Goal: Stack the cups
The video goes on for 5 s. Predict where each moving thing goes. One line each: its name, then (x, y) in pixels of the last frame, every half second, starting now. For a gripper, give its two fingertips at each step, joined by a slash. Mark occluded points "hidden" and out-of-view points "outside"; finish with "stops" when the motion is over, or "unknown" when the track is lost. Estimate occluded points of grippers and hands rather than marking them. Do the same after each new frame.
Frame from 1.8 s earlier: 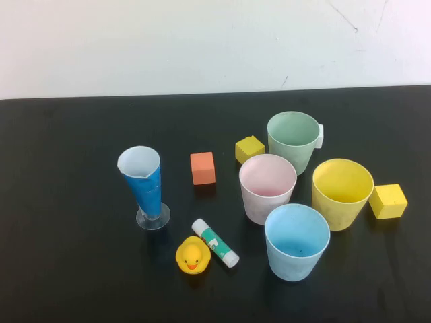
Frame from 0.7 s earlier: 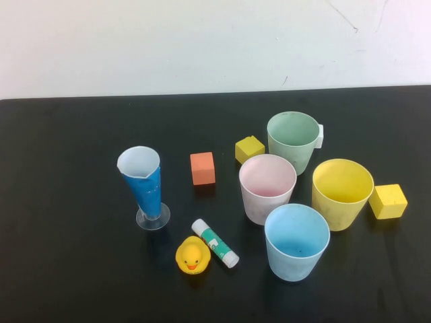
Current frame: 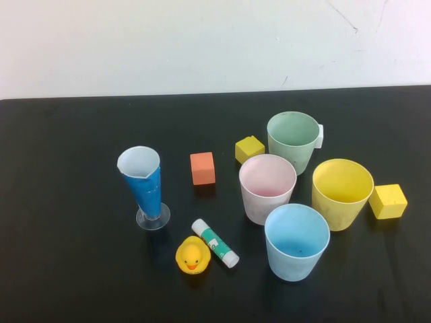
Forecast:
robot's left gripper: outside outside outside outside outside outside outside outside (15, 266)/(15, 266) (67, 311)/(67, 311) (65, 250)/(87, 260)

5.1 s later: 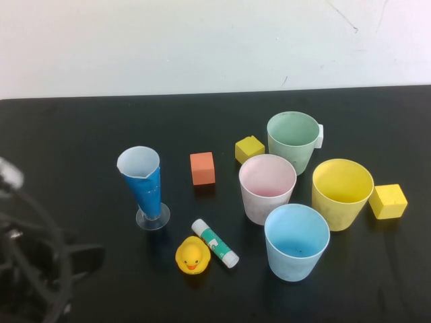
pink cup: (267, 189) (267, 189) (267, 189) (267, 189) (267, 189) (256, 188) (276, 134) (291, 183) (298, 220) (298, 231) (298, 231)
robot's left gripper: (81, 248)/(102, 259) (139, 228)/(156, 244) (212, 202)/(229, 216) (229, 149)/(245, 160) (253, 174)/(267, 183) (259, 186)/(260, 186) (276, 129)/(277, 130) (280, 182)/(281, 183) (295, 206)/(298, 209) (287, 191)/(293, 197) (249, 145)/(249, 145)

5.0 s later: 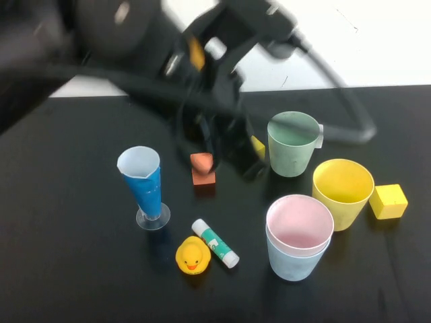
green cup: (293, 143) (293, 143) (293, 143) (293, 143) (297, 131) (333, 115) (361, 138) (352, 170) (346, 186) (372, 141) (356, 152)
yellow cup: (342, 194) (342, 194) (342, 194) (342, 194) (342, 194) (342, 194) (342, 194) (343, 194) (343, 194) (360, 153) (344, 164)
robot's left gripper: (249, 145)/(249, 145) (172, 240)/(172, 240) (151, 257)/(151, 257) (147, 263)/(148, 263) (143, 269)/(144, 269) (141, 271)/(141, 271) (138, 268)/(138, 268) stops
robot's right gripper: outside outside (393, 95)/(393, 95) (317, 104)/(334, 84) (298, 131)/(302, 128) (344, 28)/(346, 27) (360, 143)/(361, 142) (347, 156)/(352, 149) (338, 197)/(345, 188) (364, 143)/(366, 139) (313, 161)/(314, 156)

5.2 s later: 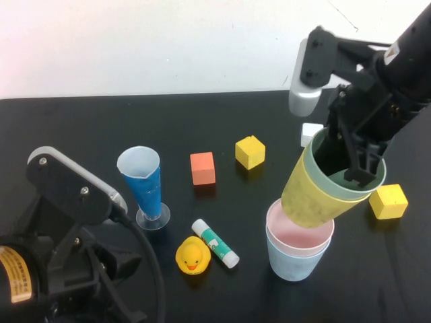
green cup: (338, 172) (309, 206) (298, 215) stops
yellow cup: (329, 182) (306, 215) (297, 223) stops
robot's left gripper: (137, 268)/(137, 269) (137, 268)/(137, 269) (103, 285)/(104, 285) (21, 261)/(22, 261) stops
robot's right gripper: (311, 172)/(312, 167) (302, 182)/(305, 169) (317, 157)/(318, 151) (417, 174)/(417, 174) outside outside outside outside outside stops

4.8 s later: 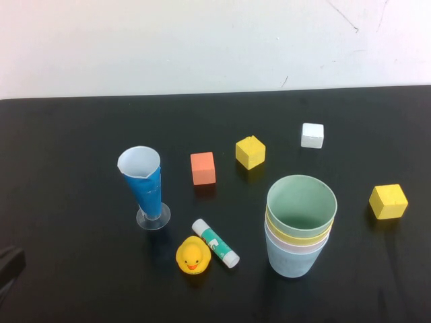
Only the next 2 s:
robot's left gripper: (20, 259)/(20, 259) (20, 259)/(20, 259) (24, 302)/(24, 302) outside outside

